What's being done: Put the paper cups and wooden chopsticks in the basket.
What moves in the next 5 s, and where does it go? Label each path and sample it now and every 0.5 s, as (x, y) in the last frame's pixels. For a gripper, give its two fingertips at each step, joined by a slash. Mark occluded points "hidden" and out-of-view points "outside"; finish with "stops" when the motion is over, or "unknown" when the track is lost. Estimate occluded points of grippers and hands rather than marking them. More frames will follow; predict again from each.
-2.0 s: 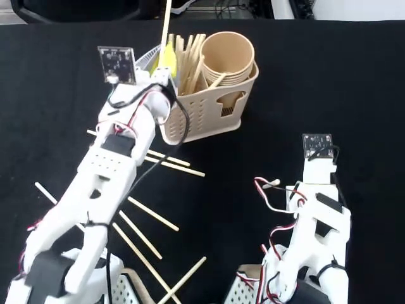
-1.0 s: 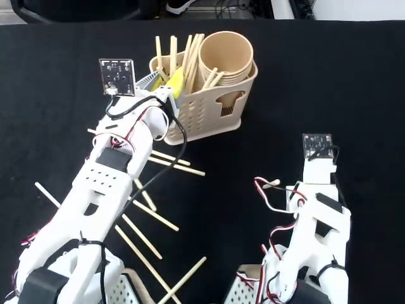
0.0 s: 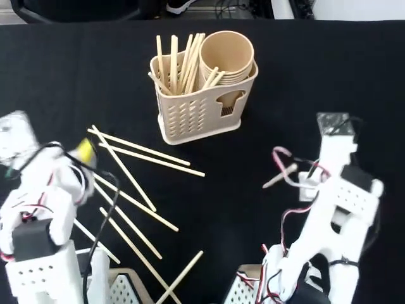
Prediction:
wooden chopstick: (174, 285) (173, 284) (173, 284) (173, 284) (172, 284) (168, 279) (163, 270) (158, 257) (155, 165) (152, 74) (158, 55)
wooden chopstick: (280, 177) (305, 236) stops
left gripper: (68, 147)/(89, 139) (113, 198)/(133, 195) (152, 231)/(167, 237) (173, 250)/(187, 258) (177, 258)/(190, 267) (178, 258)/(185, 263) (170, 253)/(176, 257) (158, 246)/(165, 250) (141, 143)/(149, 146) (124, 41)/(134, 42) (128, 0)/(138, 0)
right gripper: (308, 189)/(335, 191) (349, 174)/(380, 177) (360, 180)/(391, 182) (354, 191)/(384, 188) (351, 193)/(381, 189) (351, 193)/(381, 189) (351, 194)/(380, 189) (350, 196)/(380, 189) (333, 205)/(362, 195) (317, 215)/(344, 200) (309, 220)/(335, 203)

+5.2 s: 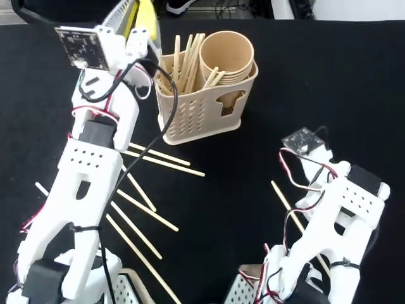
wooden chopstick: (163, 66) (177, 66) stops
wooden chopstick: (306, 236) (306, 236) (304, 236) (303, 236) (316, 210) (351, 141) (351, 91) (255, 36) (199, 26) (190, 37) (189, 67)
left gripper: (135, 0)/(145, 0) (135, 47)/(177, 43) (129, 64)/(171, 62) (122, 81)/(166, 82) (122, 94)/(165, 96) (108, 111)/(149, 108) (52, 145)/(86, 134) (38, 177)/(50, 169) (41, 189)/(53, 180) (47, 196)/(64, 188) (47, 200)/(73, 189)
right gripper: (309, 220)/(334, 203) (291, 231)/(314, 214) (292, 229)/(307, 218) (292, 227)/(300, 222) (309, 205)/(316, 202) (351, 156)/(361, 152) (343, 98)/(356, 97) (246, 45)/(259, 42) (194, 25)/(204, 22) (186, 37)/(194, 34) (178, 44)/(200, 38)

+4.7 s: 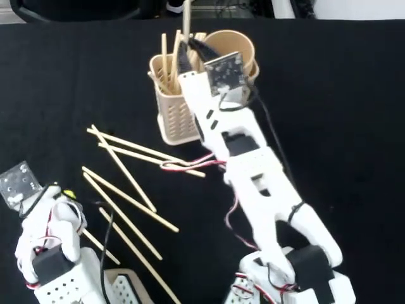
wooden chopstick: (186, 42) (190, 76) hidden hidden (192, 84) (192, 84) (192, 84) (192, 84) (193, 86) (195, 89) (195, 89)
wooden chopstick: (77, 223) (77, 223) (77, 223) (75, 223) (65, 222) (46, 129) (117, 24) (142, 28) (157, 49) (172, 64) (175, 67)
wooden chopstick: (130, 199) (130, 199) (130, 199) (130, 199) (130, 199) (130, 199) (130, 199) (130, 199) (130, 199) (130, 199) (124, 206)
left gripper: (49, 199)/(68, 191) (47, 201)/(75, 188) (46, 204)/(74, 190) (46, 206)/(64, 194) (51, 206)/(58, 203) (25, 105)/(34, 102) (82, 0)/(92, 0) (122, 8)/(131, 7) (116, 73)/(130, 65) (88, 173)/(112, 153) (86, 196)/(104, 181)
right gripper: (182, 41)/(190, 38) (176, 38)/(205, 31) (175, 15)/(210, 8) (193, 40)/(230, 28) (249, 92)/(286, 77) (335, 166)/(367, 181) (296, 175)/(329, 177) (287, 186)/(319, 189) stops

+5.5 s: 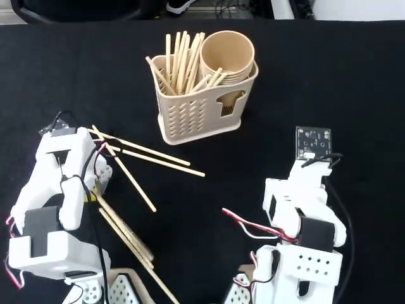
wooden chopstick: (124, 168) (124, 168) (124, 168) (124, 168) (124, 168) (124, 168) (124, 168) (124, 168) (123, 171) (118, 174) (114, 150)
wooden chopstick: (115, 215) (110, 140) (105, 65) (111, 16) (161, 71) (157, 73) stops
wooden chopstick: (116, 222) (110, 145) (105, 69) (110, 18) (163, 70) (164, 63) stops
wooden chopstick: (139, 148) (139, 148) (139, 148) (139, 148) (139, 148) (139, 148) (139, 148) (139, 148) (134, 156) (118, 166) (112, 125)
wooden chopstick: (152, 160) (152, 160) (152, 160) (152, 160) (152, 160) (152, 160) (152, 160) (152, 160) (150, 165) (141, 186) (141, 185)
left gripper: (90, 200)/(99, 193) (82, 129)/(92, 124) (73, 57)/(85, 55) (85, 8)/(97, 9) (178, 49)/(187, 54) (159, 67)/(201, 66) (71, 114)/(101, 98) (101, 167)/(120, 137) (101, 158)/(112, 146) (99, 153)/(106, 149) (94, 104)/(102, 100)

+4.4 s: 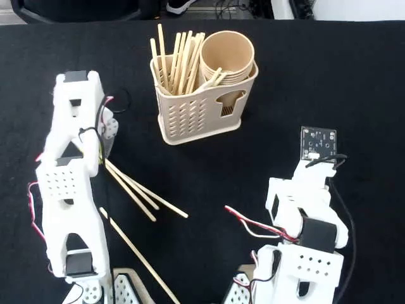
wooden chopstick: (119, 180) (113, 149) (117, 153) (119, 154) (121, 154) (121, 154) (116, 156) (104, 160) (92, 165) (94, 134) (114, 46)
wooden chopstick: (119, 173) (113, 137) (108, 74) (136, 47) (178, 50) (183, 68) stops
wooden chopstick: (140, 186) (141, 185) (141, 185) (141, 185) (141, 185) (141, 185) (139, 188) (135, 195) (130, 202) stops
left gripper: (100, 161)/(106, 158) (96, 119)/(103, 115) (90, 44)/(99, 41) (120, 8)/(130, 7) (162, 10)/(174, 9) (149, 59)/(173, 54) (129, 99)/(158, 93) (111, 134)/(131, 129) (93, 169)/(104, 165) (89, 136)/(97, 133) (112, 47)/(124, 44)

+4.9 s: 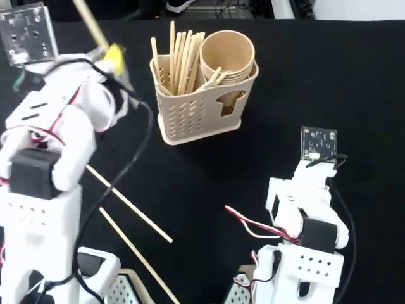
wooden chopstick: (105, 48) (148, 40) (168, 55) (172, 67) (175, 69) stops
wooden chopstick: (158, 72) (158, 72) (158, 72) (161, 71) (166, 69) stops
wooden chopstick: (129, 203) (129, 203) (129, 203) (129, 203) (129, 203) (129, 203) (126, 200) (118, 193) (111, 186) (104, 106) (104, 16)
wooden chopstick: (140, 257) (140, 257) (140, 257) (140, 257) (140, 257) (140, 257) (139, 258) (134, 261) (130, 264) stops
left gripper: (103, 48)/(116, 44) (147, 41)/(157, 41) (166, 62)/(177, 64) (148, 83)/(169, 80) (117, 93)/(151, 80) (90, 131)/(121, 113) (75, 166)/(97, 148) (76, 165)/(92, 152) (77, 164)/(87, 156) (70, 82)/(78, 79) (65, 0)/(76, 0)

